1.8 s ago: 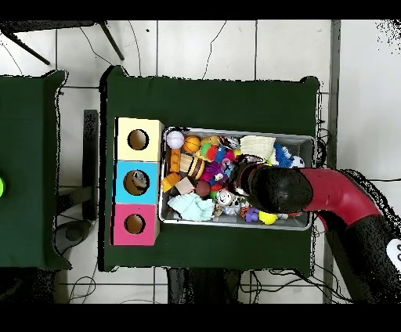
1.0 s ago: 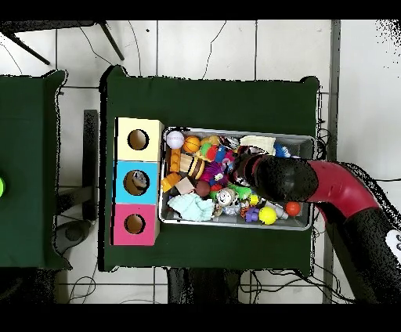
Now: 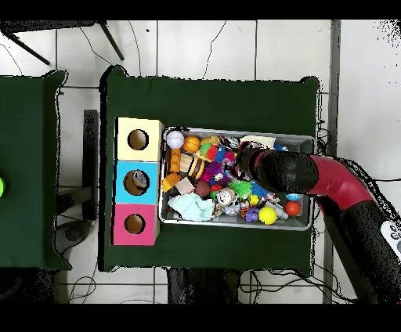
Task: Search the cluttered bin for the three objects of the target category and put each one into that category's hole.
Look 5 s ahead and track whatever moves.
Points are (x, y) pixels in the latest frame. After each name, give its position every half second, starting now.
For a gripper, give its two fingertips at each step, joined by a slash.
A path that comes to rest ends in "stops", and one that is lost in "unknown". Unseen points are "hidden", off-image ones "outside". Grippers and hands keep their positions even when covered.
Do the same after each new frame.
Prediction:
small grey and blue plush animal: (229, 168) (229, 168) (229, 168) (230, 171) (230, 175) (229, 176) (227, 173) (223, 171) (209, 166) (176, 150) (146, 144)
gripper: (230, 163)/(235, 151) (241, 162)/(246, 150) (246, 163)/(251, 151) (236, 171)/(241, 160) (233, 178)/(237, 167) (234, 181)/(238, 170) (233, 176)/(233, 176) (230, 173)/(230, 173) (219, 169)/(219, 168) (186, 154)/(186, 154) (154, 141)/(154, 141)

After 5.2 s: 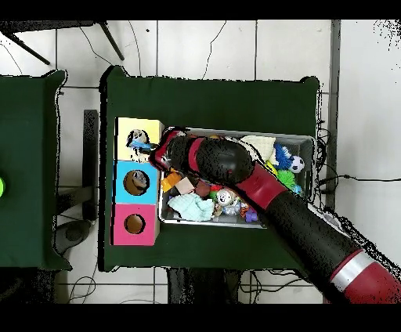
small grey and blue plush animal: (138, 144) (132, 161) (128, 168) (127, 175) (125, 181) (130, 185) (132, 186) (131, 187) (126, 187) (124, 184) (124, 180)
gripper: (146, 146)/(146, 146) (139, 160)/(139, 160) (135, 167)/(135, 166) (133, 173)/(133, 173) (131, 183)/(131, 182) (136, 186)/(136, 186) (139, 185)/(139, 185) (136, 187)/(136, 187) (132, 185)/(132, 185) (128, 183)/(128, 183) (128, 180)/(128, 180)

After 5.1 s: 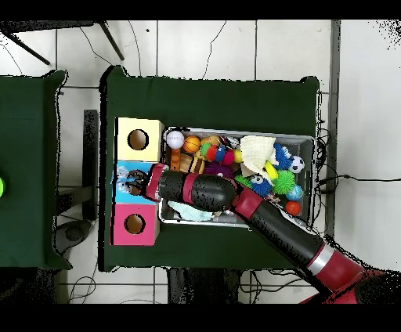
small grey and blue plush animal: (125, 179) (130, 171) (131, 178) (133, 186) (137, 182) stops
gripper: (129, 178)/(129, 178) (136, 169)/(136, 169) (140, 175)/(144, 162) (144, 179)/(148, 166) (148, 177)/(151, 164) (161, 180)/(164, 168) (183, 175)/(185, 163) (206, 164)/(209, 152) (218, 166)/(221, 154) (213, 172)/(216, 161) (206, 181)/(209, 170)

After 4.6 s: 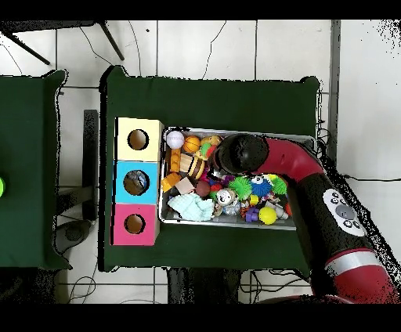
gripper: (211, 174)/(214, 162) (204, 186)/(208, 175) (194, 194)/(198, 183) (184, 201)/(188, 189) (184, 207)/(188, 195) (186, 205)/(190, 194) (189, 200)/(194, 189) (188, 204)/(192, 194) (190, 204)/(191, 200) (191, 201)/(191, 201) (191, 196)/(191, 196)

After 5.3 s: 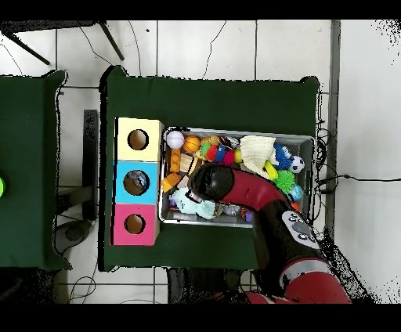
light blue cloth: (194, 202) (206, 183) (217, 163) (226, 157) (238, 148) (246, 151) (251, 155) (251, 157) (244, 158) (235, 158) (227, 157)
multicoloured spiky caterpillar toy: (221, 153) (222, 153) (223, 150) hidden hidden (233, 144) (234, 145) (234, 145) (234, 145) (234, 145) hidden
gripper: (196, 189)/(196, 189) (214, 169)/(214, 169) (228, 149)/(228, 149) (235, 142)/(235, 142) (245, 132)/(245, 132) (252, 135)/(252, 135) (258, 139)/(258, 139) (255, 140)/(255, 140) (247, 149)/(247, 149) (238, 155)/(238, 155) (227, 152)/(227, 152)

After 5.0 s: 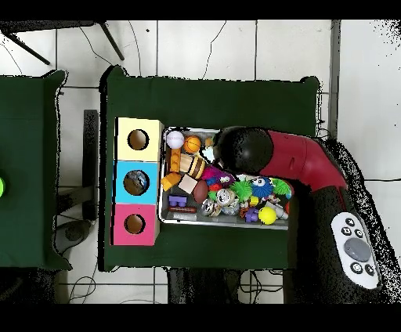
light blue cloth: (227, 157) (220, 157) (213, 162) (205, 170) (202, 172) stops
gripper: (226, 151)/(226, 151) (222, 149)/(222, 149) (214, 156)/(214, 156) (205, 165)/(205, 165) (202, 165)/(202, 165) (199, 174)/(205, 163) (199, 189)/(205, 177) (208, 183)/(215, 171) (237, 164)/(244, 153) (257, 150)/(264, 140) (262, 138)/(270, 127)

